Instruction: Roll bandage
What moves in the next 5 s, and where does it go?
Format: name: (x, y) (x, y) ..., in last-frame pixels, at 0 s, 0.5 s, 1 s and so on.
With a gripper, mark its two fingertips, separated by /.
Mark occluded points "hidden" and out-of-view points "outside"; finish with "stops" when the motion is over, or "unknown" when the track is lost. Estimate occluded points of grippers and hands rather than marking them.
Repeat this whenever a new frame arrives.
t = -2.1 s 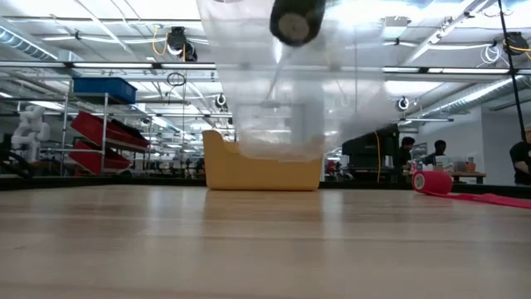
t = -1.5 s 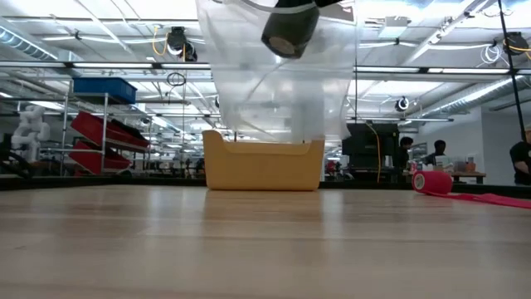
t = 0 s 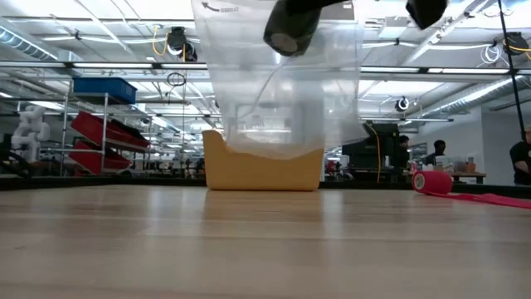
clear plastic zip bag: (280, 73) (279, 70) (289, 70) (303, 70) (293, 76) (277, 83) (240, 96) (173, 115) (154, 118) (154, 115) (149, 115)
dark green bandage roll: (292, 26) (292, 27) (291, 21) (290, 13) (276, 54) (259, 106) (222, 144) (155, 158) (147, 169) (144, 169) (140, 169)
robot's left gripper: outside outside outside outside outside outside (232, 31)/(232, 31) (172, 53)/(172, 53) (154, 62)/(154, 62) (152, 56)/(152, 56) (151, 49)/(154, 51)
robot's right gripper: (291, 6)/outside (300, 17)/(295, 9) (295, 10)/(295, 10) outside outside outside outside outside outside outside outside

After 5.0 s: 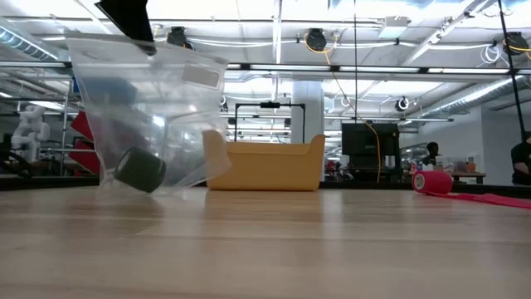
clear plastic zip bag: (149, 115) (164, 149) (180, 183) (141, 186) (104, 185) (96, 184) stops
dark green bandage roll: (140, 169) (144, 174) (148, 178) (114, 178) (90, 178) (85, 178) stops
robot's left gripper: (151, 49)/(154, 51) (197, 35)/(201, 33) (238, 124)/(241, 128) (174, 186)/(172, 197) (169, 119)/(171, 125) (247, 21)/(249, 17) (238, 0)/outside outside stops
robot's right gripper: outside outside outside outside outside (382, 34)/(381, 29) (393, 83)/(390, 80) (426, 144)/(424, 141) (445, 163)/(446, 157) (444, 176)/(444, 170) (442, 179)/(441, 173)

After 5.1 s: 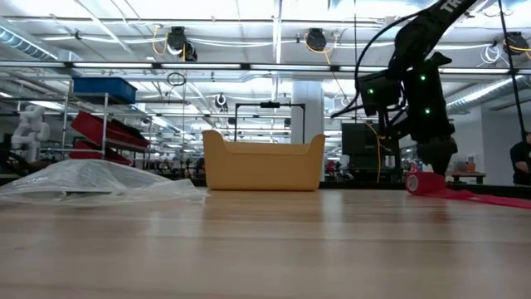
red bandage: (452, 190) (432, 191) (426, 191) (426, 191) (426, 191) (426, 191) (429, 192) (431, 191) (432, 191) (433, 191) (432, 184)
robot's right gripper: (437, 178)/(436, 173) (402, 170)/(402, 166) (412, 162)/(412, 157) (382, 162)/(385, 158) (364, 162)/(373, 156) (367, 181)/(378, 168) (387, 181)/(393, 167) (389, 173)/(391, 161) (391, 176)/(394, 165) (396, 172)/(397, 166) (397, 169)/(397, 168)

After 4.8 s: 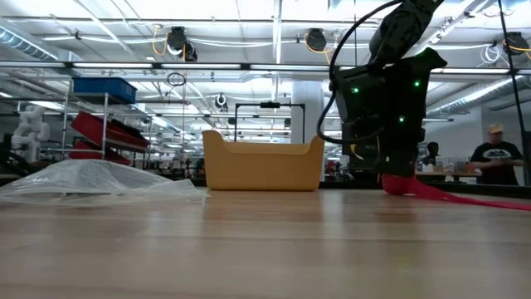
red bandage: (434, 190) (430, 176) (416, 139) (377, 85) (344, 66) hidden hidden (529, 42) (526, 44) (441, 60) (359, 38)
robot's right gripper: (397, 169)/(397, 167) (393, 164)/(393, 163) (343, 77)/(344, 77) outside outside outside outside outside outside outside outside

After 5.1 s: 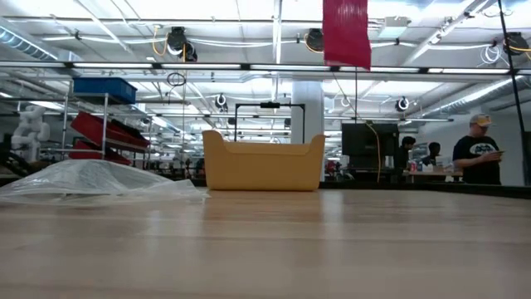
red bandage: (346, 32) (331, 12) hidden hidden hidden hidden hidden hidden hidden (491, 85) (505, 77)
robot's left gripper: outside outside outside outside outside outside outside outside outside outside (392, 32)/outside

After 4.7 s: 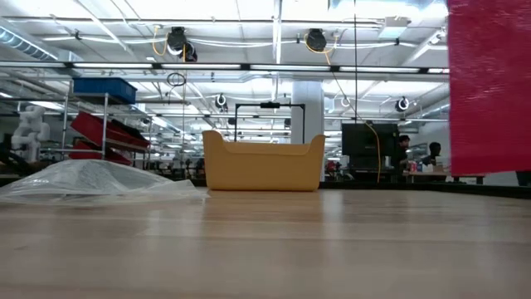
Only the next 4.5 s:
red bandage: (491, 85) (515, 71) (507, 72) (481, 85) (481, 85) (416, 69) hidden hidden hidden hidden
robot's left gripper: outside (413, 65)/outside (429, 73)/outside (445, 67)/outside (482, 56)/outside (417, 62)/(419, 62) outside outside outside outside

